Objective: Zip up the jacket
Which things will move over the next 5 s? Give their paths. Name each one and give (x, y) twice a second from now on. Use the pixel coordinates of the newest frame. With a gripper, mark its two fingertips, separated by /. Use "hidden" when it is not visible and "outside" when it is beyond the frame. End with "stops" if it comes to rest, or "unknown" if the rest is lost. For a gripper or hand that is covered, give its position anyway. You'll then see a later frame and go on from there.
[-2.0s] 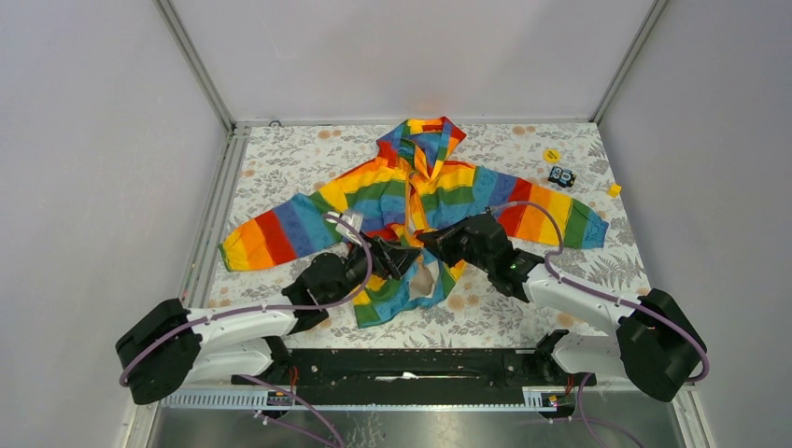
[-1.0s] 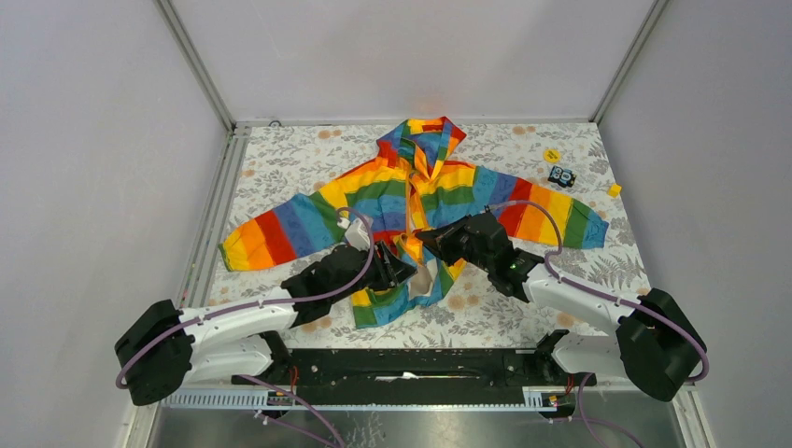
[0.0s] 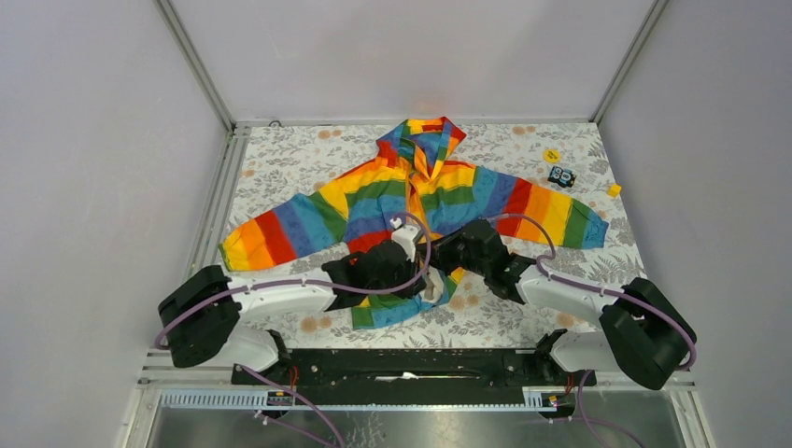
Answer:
robot's left gripper: (422, 283)/(425, 284) (400, 278)/(410, 278) (407, 274)/(413, 274) (411, 276)/(415, 276) (413, 275)/(418, 275) (418, 273)/(418, 273) (425, 276)/(426, 276) (420, 281)/(420, 281) (417, 293)/(417, 293) stops
robot's right gripper: (414, 247)/(414, 247) (416, 245)/(416, 245) (416, 245)/(416, 245) (415, 243)/(415, 243) (415, 243)/(415, 243) (415, 243)/(415, 243) (417, 254)/(417, 254) (410, 250)/(416, 260) (416, 273)/(427, 268) (421, 291)/(426, 287) (419, 288)/(426, 292)

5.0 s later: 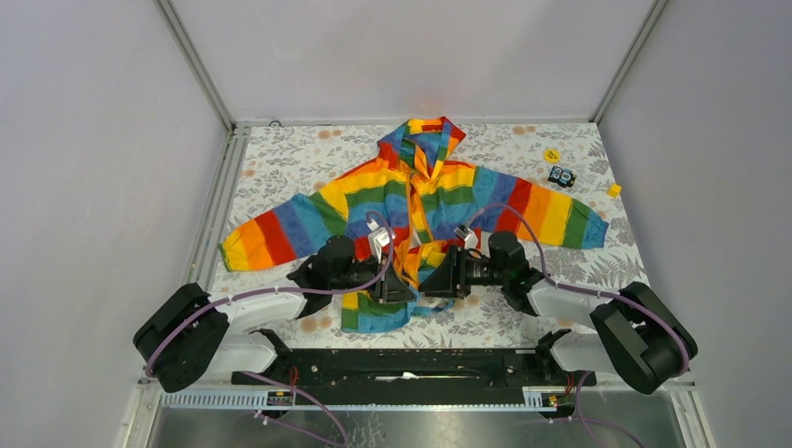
robot's left gripper: (416, 297)/(416, 297) (415, 298)/(415, 298) (415, 299)/(415, 300) (415, 299)/(415, 300) (413, 300)/(413, 300) (418, 293)/(418, 293) (397, 292)/(417, 297) (398, 287)/(426, 311) (419, 277)/(434, 291) (426, 281)/(428, 284) (438, 310)/(438, 310)
robot's right gripper: (419, 288)/(425, 292) (420, 289)/(425, 293) (424, 293)/(426, 295) (420, 289)/(422, 290) (417, 288)/(417, 288) (415, 279)/(415, 279) (423, 270)/(423, 270) (427, 268)/(427, 268) (429, 270)/(429, 270) (429, 267)/(429, 267) (436, 284)/(436, 284)

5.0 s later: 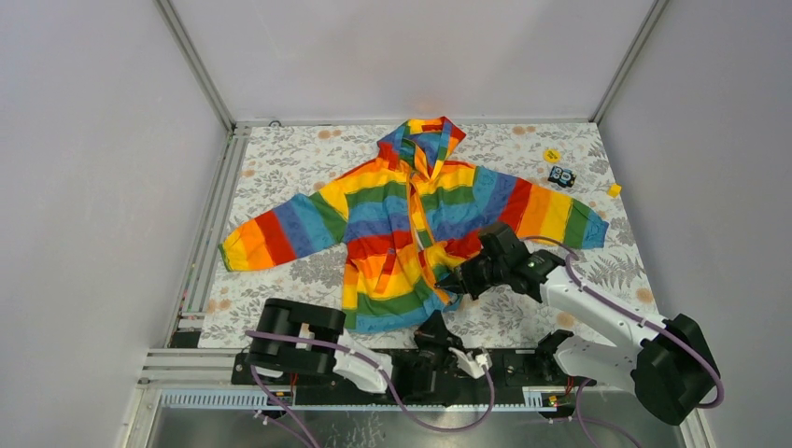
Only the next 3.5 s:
rainbow striped hooded jacket: (412, 225) (413, 231) (413, 235) (413, 235) (413, 228) (414, 206) stops
robot's left gripper: (439, 312)/(439, 312) (450, 325)/(450, 325) (446, 335)/(446, 335) (448, 336)/(448, 336) (446, 326)/(447, 328) (429, 301)/(447, 333) (413, 237)/(444, 264) (369, 146)/(413, 164)
robot's right gripper: (437, 284)/(437, 284) (441, 273)/(441, 273) (422, 203)/(422, 203) (403, 146)/(403, 146) (406, 144)/(406, 144) (426, 93)/(439, 118) (463, 134)/(496, 145) (601, 142)/(644, 148)

